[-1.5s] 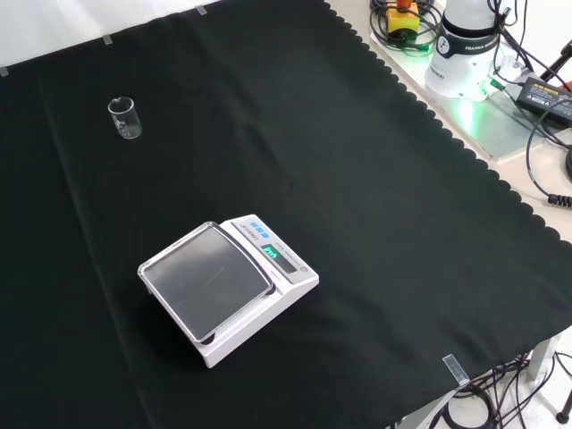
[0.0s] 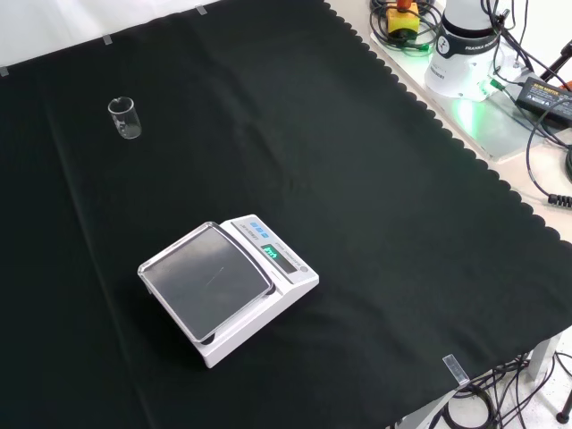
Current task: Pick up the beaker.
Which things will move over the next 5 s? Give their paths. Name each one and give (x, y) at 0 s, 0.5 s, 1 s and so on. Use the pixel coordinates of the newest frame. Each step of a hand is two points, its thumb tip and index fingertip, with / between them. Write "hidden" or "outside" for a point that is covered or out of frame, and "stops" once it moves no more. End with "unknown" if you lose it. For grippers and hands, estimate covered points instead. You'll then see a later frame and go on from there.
small clear glass beaker: (125, 118) (125, 118) (125, 118) (125, 118) (125, 118) (125, 118) (125, 118) (127, 118) (130, 117) (129, 105) (130, 66)
white five-fingered robot hand: outside outside (97, 66)/(41, 29) (82, 81)/(30, 46) (92, 101)/(44, 70) (104, 114)/(57, 86) (117, 126)/(70, 99) (129, 131)/(85, 107) (138, 129)/(103, 106) (143, 118)/(107, 95) outside

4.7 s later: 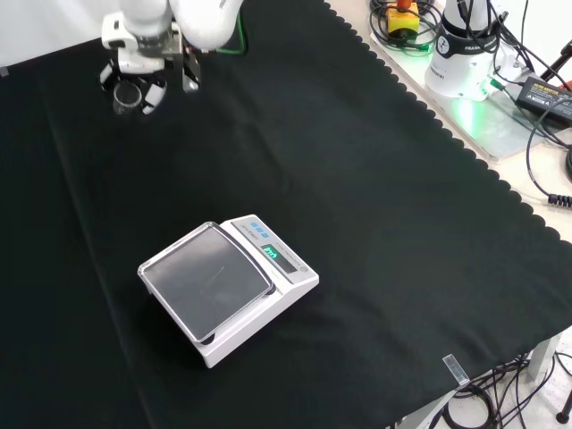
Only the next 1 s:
small clear glass beaker: (127, 97) (133, 46) (138, 4)

